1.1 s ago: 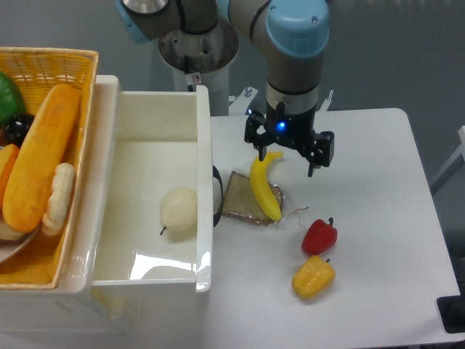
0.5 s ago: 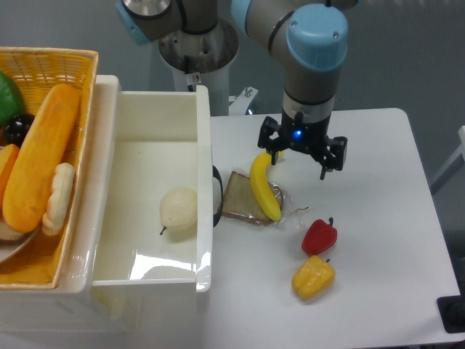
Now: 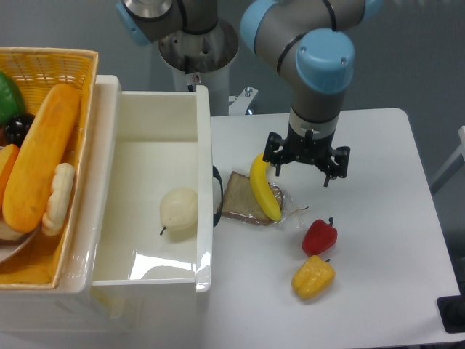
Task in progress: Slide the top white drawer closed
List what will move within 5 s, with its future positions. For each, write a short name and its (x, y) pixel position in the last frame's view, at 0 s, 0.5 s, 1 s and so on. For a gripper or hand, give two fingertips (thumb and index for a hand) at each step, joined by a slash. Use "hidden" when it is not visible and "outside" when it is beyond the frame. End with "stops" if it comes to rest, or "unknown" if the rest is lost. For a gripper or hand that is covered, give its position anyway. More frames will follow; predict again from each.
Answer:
white drawer with black handle: (154, 190) (154, 190) (154, 190) (154, 190) (154, 190) (147, 191) (135, 191) (116, 191) (97, 190) (84, 190) (78, 190)
pale pear: (179, 209) (179, 209) (179, 209) (179, 209) (179, 209) (172, 210) (159, 211) (142, 211) (126, 209) hidden hidden
gripper: (324, 182)/(279, 173) (319, 192)/(276, 187) (292, 205)/(251, 201) (278, 213)/(238, 207) (271, 214)/(231, 209) (267, 214)/(227, 208) (258, 215)/(217, 208) (243, 217)/(202, 208) (225, 221)/(184, 209) (214, 224)/(173, 210) (209, 226)/(167, 212)

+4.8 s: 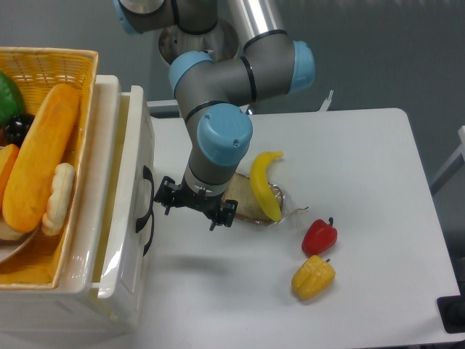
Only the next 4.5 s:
white drawer with black handle: (78, 190) (76, 190) (71, 190) (71, 190) (71, 190) (71, 190) (71, 190) (77, 191) (122, 192) (129, 192)
pale pear: hidden hidden hidden hidden hidden hidden hidden hidden (124, 210) (142, 209)
human hand on the right: outside outside outside outside outside outside (135, 254)/(131, 222) (151, 243)/(141, 211) (177, 222)/(180, 205) (139, 215)/(150, 196)
gripper: (209, 225)/(168, 211) (208, 226)/(167, 212) (202, 227)/(161, 212) (206, 228)/(165, 213) (260, 223)/(217, 212) (323, 198)/(281, 186) (340, 177)/(299, 165) (352, 150)/(311, 140) (407, 105)/(364, 104) (435, 48)/(391, 47)

